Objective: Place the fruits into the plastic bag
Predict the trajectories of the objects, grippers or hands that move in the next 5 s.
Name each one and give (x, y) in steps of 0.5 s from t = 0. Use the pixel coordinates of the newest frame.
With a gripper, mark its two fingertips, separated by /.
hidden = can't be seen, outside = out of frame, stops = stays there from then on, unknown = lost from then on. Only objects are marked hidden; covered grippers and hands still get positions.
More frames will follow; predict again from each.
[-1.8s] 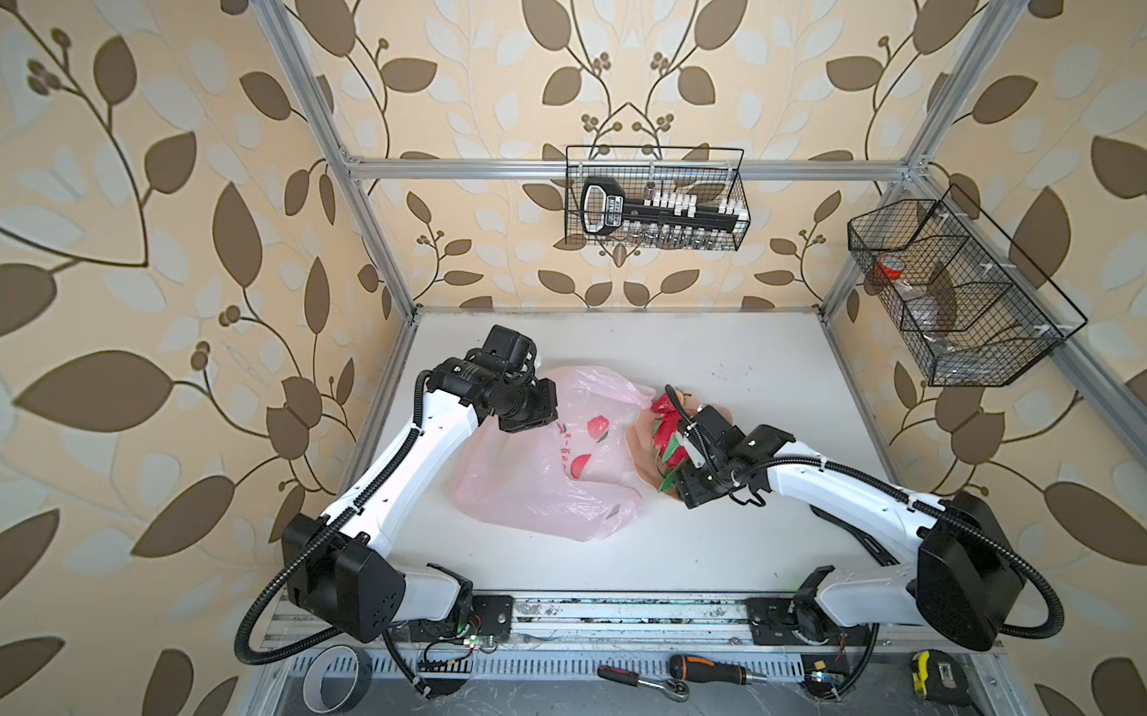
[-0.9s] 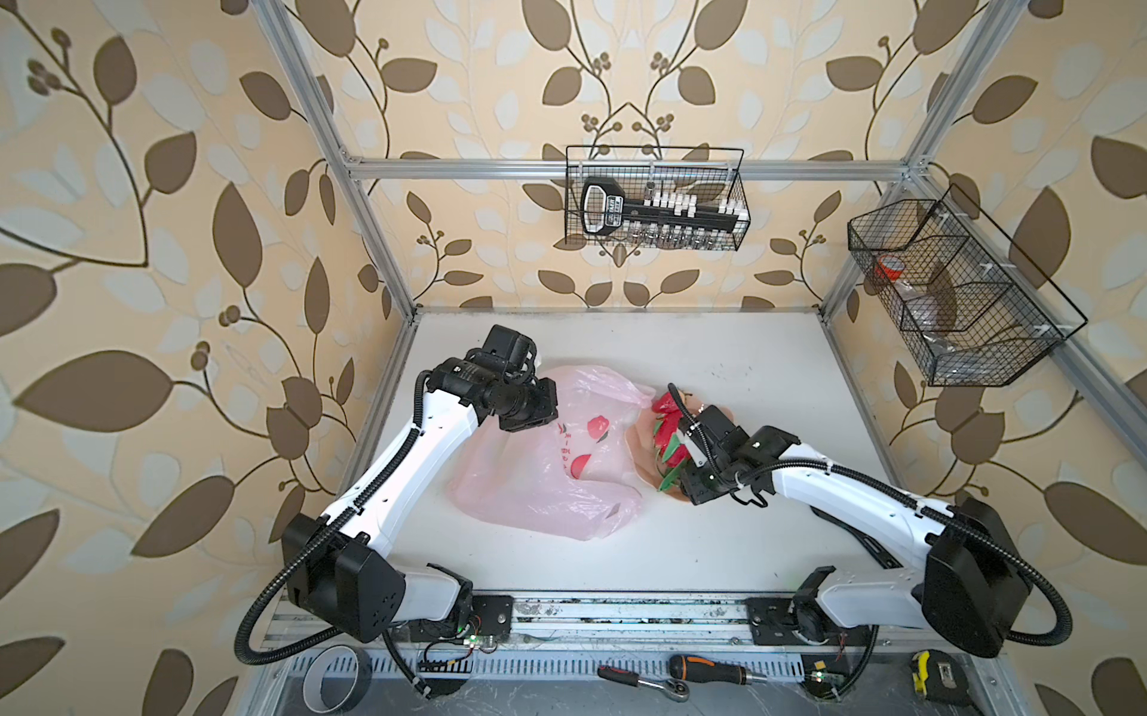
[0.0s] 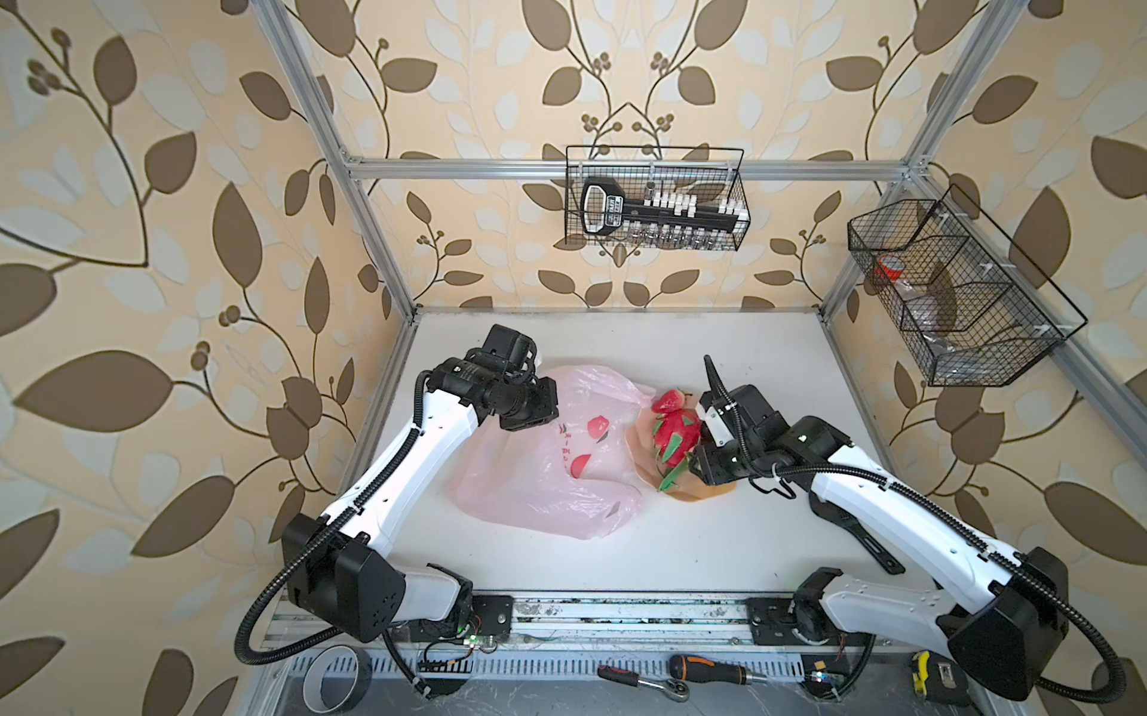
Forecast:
pinkish-red peach: hidden (694, 462) (681, 446) (652, 446) (605, 450) (575, 455) hidden hidden hidden hidden hidden
robot's right gripper: (692, 467)/(713, 462) (684, 456)/(697, 465) (675, 439)/(683, 450) (648, 440)/(655, 452) (598, 442)/(606, 453) (550, 452)/(559, 463) (521, 464)/(532, 475) (510, 470)/(526, 485) (508, 472)/(529, 490) (516, 469)/(538, 487) (530, 475)/(555, 491)

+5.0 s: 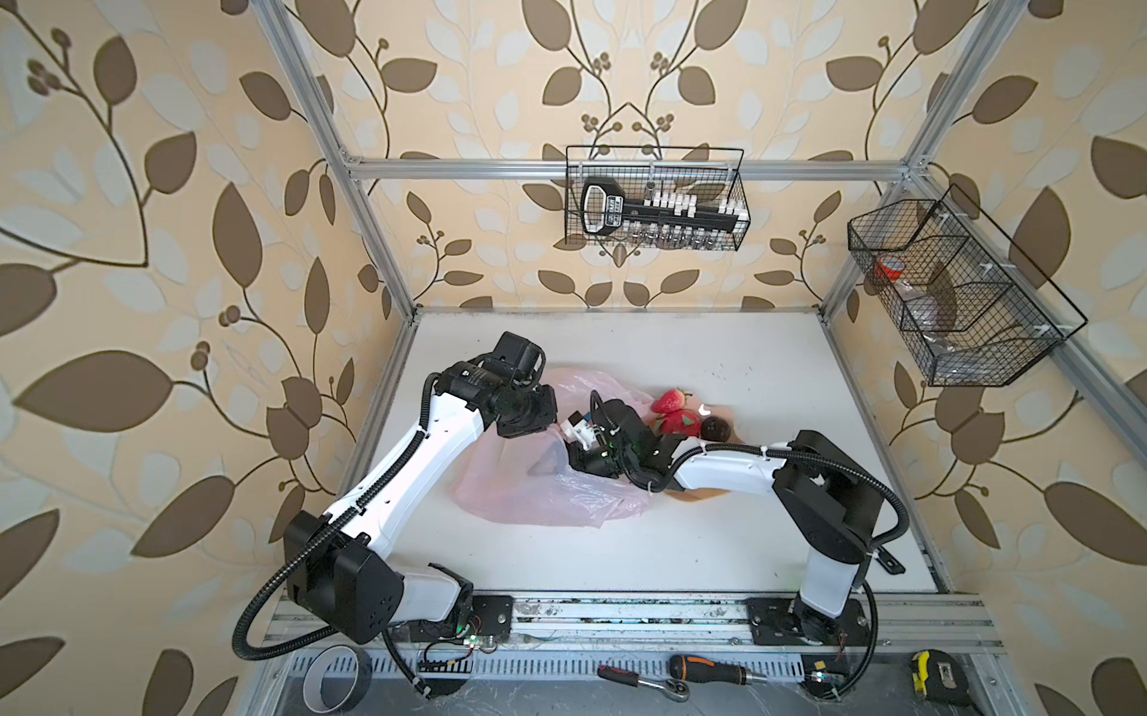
robot's right gripper: (530, 475)/(555, 491) (537, 486)/(566, 497) (552, 468)/(582, 478) (587, 445)/(617, 458) (625, 438)/(655, 453) (699, 437)/(736, 456) (717, 442)/(751, 459) (711, 439)/(741, 456) (703, 424)/(733, 443) stops

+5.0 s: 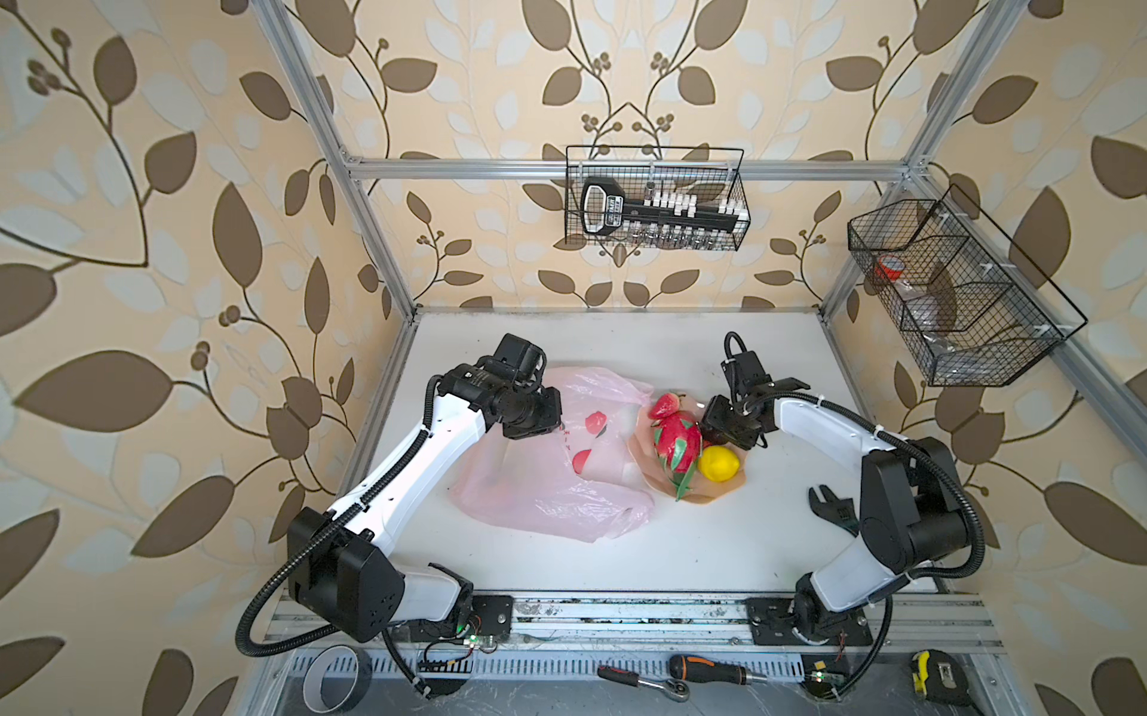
dark purple fruit: (713, 428) (716, 417) (720, 406) (707, 408) (698, 405) (651, 419) (605, 433) (581, 440) hidden hidden hidden
robot's right gripper: (704, 424)/(728, 438) (707, 411)/(730, 425) (713, 397)/(733, 414) (701, 397)/(710, 418) (691, 395)/(698, 416) (635, 419)/(645, 438) (574, 428)/(586, 445) (532, 445)/(545, 462) (511, 441)/(525, 459) (507, 441)/(526, 464) (516, 441)/(536, 465)

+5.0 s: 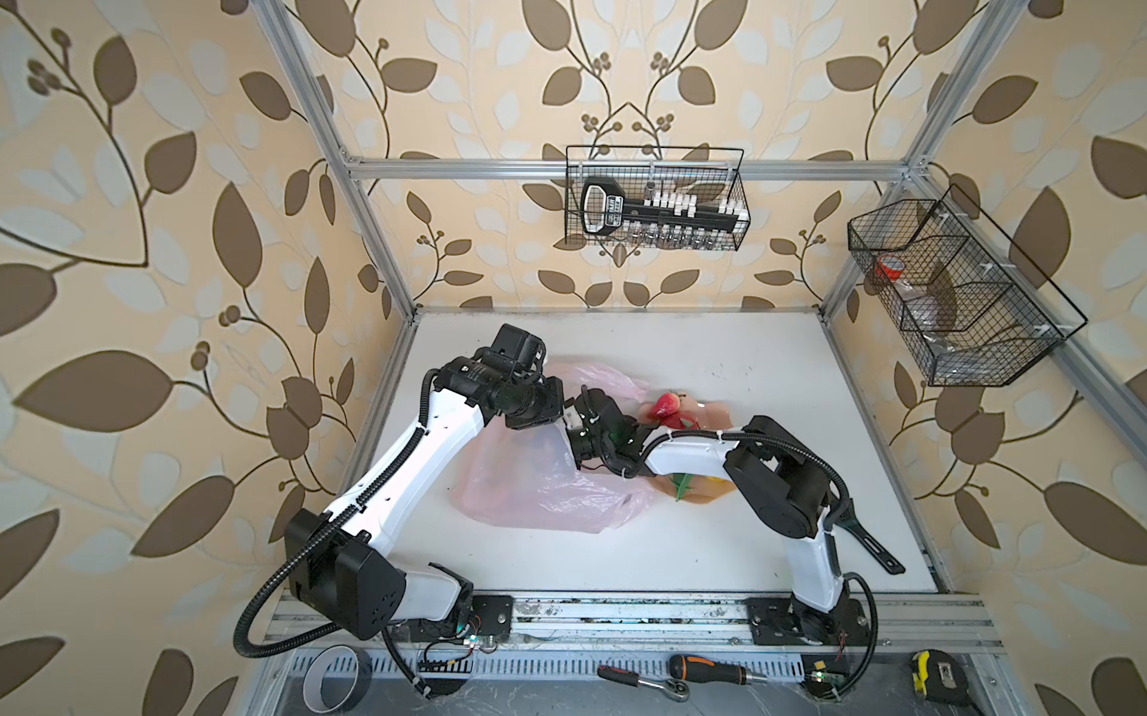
robot's right gripper: (515, 441)/(535, 465) (525, 442)/(548, 464) (559, 441)/(588, 457) (590, 434)/(624, 435) (600, 435)/(633, 421) (600, 435)/(630, 415) (608, 441)/(634, 420) (616, 433)/(634, 420) (602, 435)/(622, 432) (551, 443)/(566, 452) (523, 439)/(545, 458)

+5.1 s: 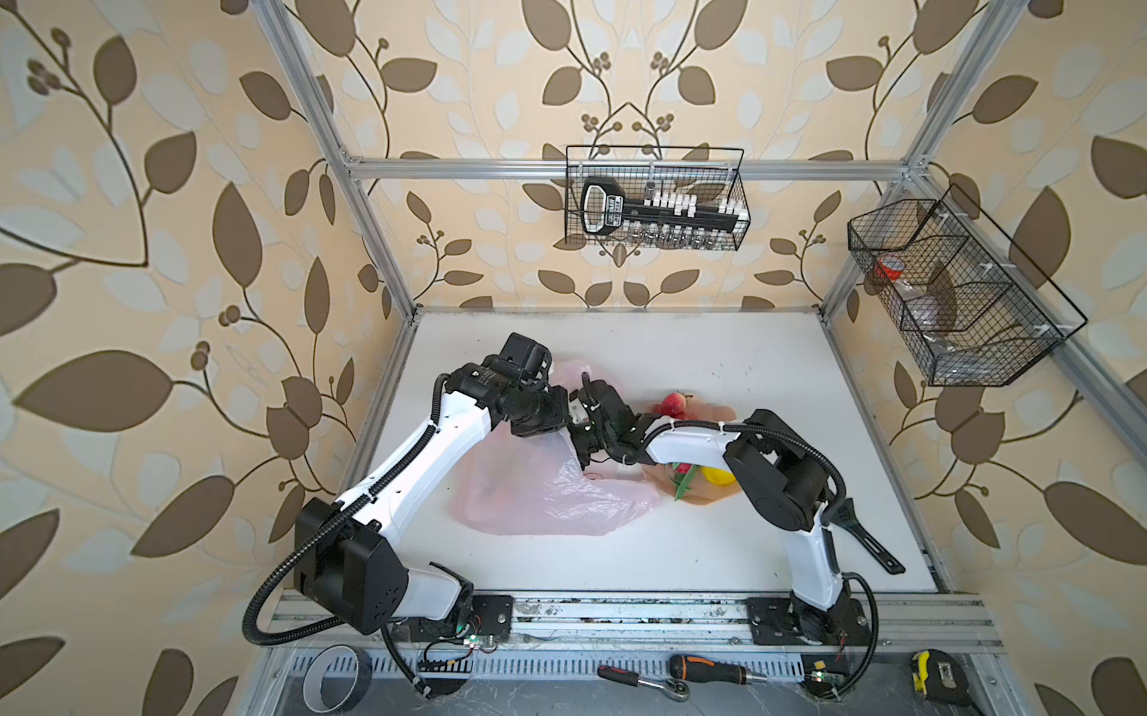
yellow lemon: (720, 467) (720, 467) (720, 467) (720, 467) (720, 467) (720, 467) (720, 467) (720, 467) (729, 460) (738, 453) (747, 446)
robot's right gripper: (525, 439)/(547, 458) (535, 445)/(559, 463) (557, 441)/(583, 456) (597, 432)/(629, 443) (671, 422)/(710, 427) (702, 450)/(745, 441) (703, 469)/(743, 455) (700, 478)/(737, 465) (703, 475)/(732, 466) (714, 465)/(745, 460) (728, 441)/(759, 444)

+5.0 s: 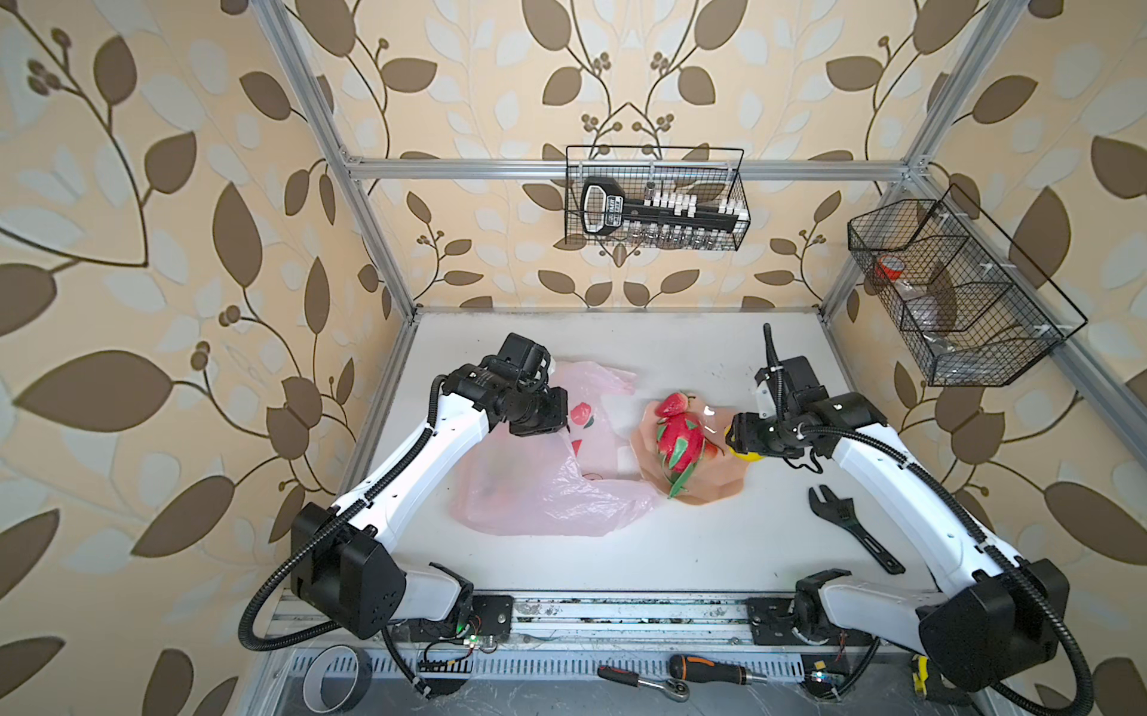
yellow lemon: (747, 446) (726, 440) (699, 432) (614, 440) (557, 456) (529, 477) (524, 499) (529, 514) stops
robot's right gripper: (728, 441)/(759, 444) (714, 434)/(733, 450) (691, 425)/(706, 442) (599, 435)/(615, 450) (543, 453)/(558, 469) (514, 467)/(530, 483) (513, 485)/(538, 500) (517, 490)/(546, 506) (531, 483)/(560, 499) (555, 473)/(582, 491) (587, 443)/(614, 461)

